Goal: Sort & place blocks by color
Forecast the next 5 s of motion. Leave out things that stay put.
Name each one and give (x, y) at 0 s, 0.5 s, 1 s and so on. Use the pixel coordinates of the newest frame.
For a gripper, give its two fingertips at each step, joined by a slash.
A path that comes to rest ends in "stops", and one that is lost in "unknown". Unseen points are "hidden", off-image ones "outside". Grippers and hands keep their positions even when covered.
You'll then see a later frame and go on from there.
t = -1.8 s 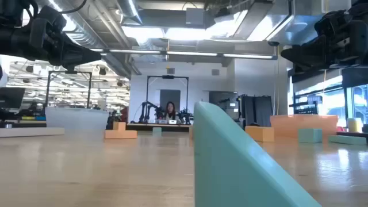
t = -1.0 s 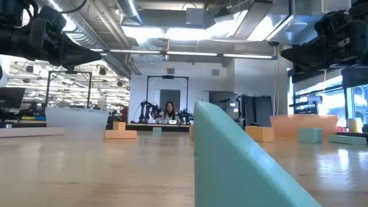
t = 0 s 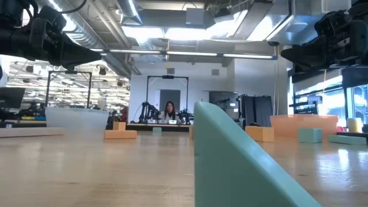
robot's left gripper: (100, 57)/(99, 56) (100, 57)/(99, 56) (98, 48)/(98, 47) (98, 31)/(97, 29) (111, 37)/(110, 27) (111, 38)/(114, 23) (106, 27)/(100, 5) (110, 52)/(107, 39) (115, 83)/(119, 75) (113, 113)/(117, 113) (124, 119)/(128, 119)

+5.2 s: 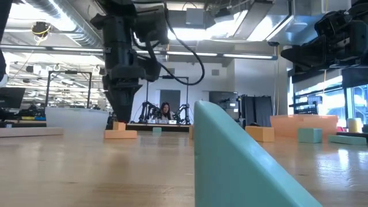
flat orange block: (121, 135) (121, 135) (122, 129) (126, 117) (127, 88) (106, 81) (90, 93) hidden hidden hidden hidden
robot's left gripper: (122, 121)/(126, 123) (120, 139)/(122, 144) (119, 141)/(120, 143) (124, 121)/(126, 120) (129, 87)/(134, 84) (101, 82)/(107, 82) (88, 94)/(95, 95) (83, 109)/(90, 111) (82, 110)/(92, 112) (97, 87)/(106, 88) (113, 66)/(120, 62)
robot's right gripper: (281, 55)/(280, 55) (280, 56)/(280, 56) (280, 56)/(280, 56) (280, 56)/(280, 56) (279, 56)/(279, 56) (283, 43)/(283, 43) (273, 32)/(273, 33) (266, 45)/(266, 46) (265, 44)/(264, 45) (260, 39)/(260, 39) (260, 37)/(260, 41)

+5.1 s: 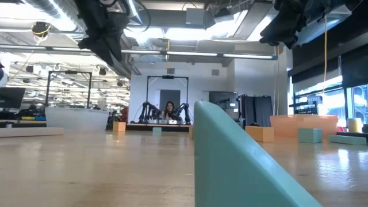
thick orange rectangular block: (260, 134) (260, 134) (260, 134) (260, 134) (260, 134) (260, 134) (260, 134) (260, 134) (257, 134) (219, 97) (173, 51)
robot's left gripper: (114, 64)/(121, 60) (117, 55)/(119, 49) (115, 49)/(113, 42) (115, 49)/(113, 42) (115, 49)/(113, 42) (116, 49)/(112, 42) (116, 49)/(112, 42) (116, 49)/(112, 42) (115, 49)/(112, 42) (116, 49)/(112, 43) (129, 36)/(124, 33)
robot's right gripper: (259, 36)/(259, 43) (256, 27)/(256, 40) (256, 24)/(256, 39) (263, 34)/(274, 45) (255, 49)/(267, 59) (251, 85)/(265, 89) (254, 113)/(269, 112) (250, 136)/(263, 133) (249, 144)/(256, 142) (206, 114)/(212, 119) (163, 46)/(167, 55)

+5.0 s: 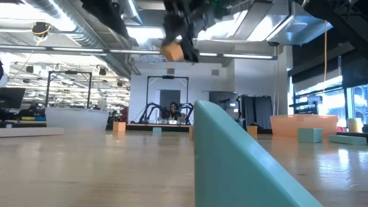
thick orange rectangular block: (173, 51) (168, 12) (174, 17) (160, 20) (150, 15) (143, 6) (140, 2) stops
robot's left gripper: (129, 36)/(124, 33) (139, 6)/(137, 6) outside outside outside outside outside outside outside stops
robot's right gripper: (163, 46)/(167, 55) (162, 7)/(163, 18) (170, 11)/(167, 20) (151, 16)/(153, 24) (142, 6)/(145, 14) outside/(141, 6) outside outside stops

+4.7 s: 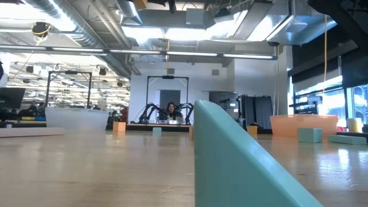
thick orange rectangular block: (141, 2) (142, 2) (153, 13) (171, 47) (170, 83) (161, 110) (153, 132) stops
robot's left gripper: outside outside outside (117, 5)/(118, 4) (113, 7)/(114, 5) (113, 6)/(114, 5) (111, 10)/(111, 8) (106, 16)/(104, 13) (122, 41)/(120, 38) (124, 50)/(122, 47) (126, 48)/(125, 44)
robot's right gripper: outside outside (142, 2)/(146, 8) (179, 44)/(182, 50) (161, 99)/(165, 103) (151, 131)/(156, 134) (148, 116)/(160, 127) (161, 28)/(168, 42) outside/(187, 5) outside outside/(239, 11)

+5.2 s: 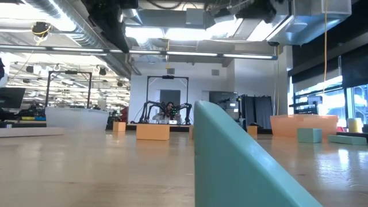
thick orange rectangular block: (153, 132) (153, 132) (153, 132) (153, 132) (153, 132) (153, 132) (153, 132) (152, 130) (148, 108) (131, 79) (102, 81)
robot's left gripper: (127, 52)/(126, 48) (140, 59)/(138, 55) (144, 56)/(143, 52) (146, 59)/(147, 51) (154, 88)/(150, 81) (158, 120)/(151, 121) (153, 137)/(145, 140) (152, 137)/(148, 140) (150, 113)/(148, 112) (130, 71)/(134, 70) (94, 79)/(100, 81)
robot's right gripper: outside/(235, 19) (245, 27)/(237, 44) (245, 27)/(237, 44) (245, 27)/(237, 44) (245, 27)/(237, 44) (245, 26)/(237, 43) (244, 26)/(237, 43) (244, 26)/(237, 43) (244, 26)/(237, 43) (239, 20)/(232, 35) (227, 31)/(233, 42)

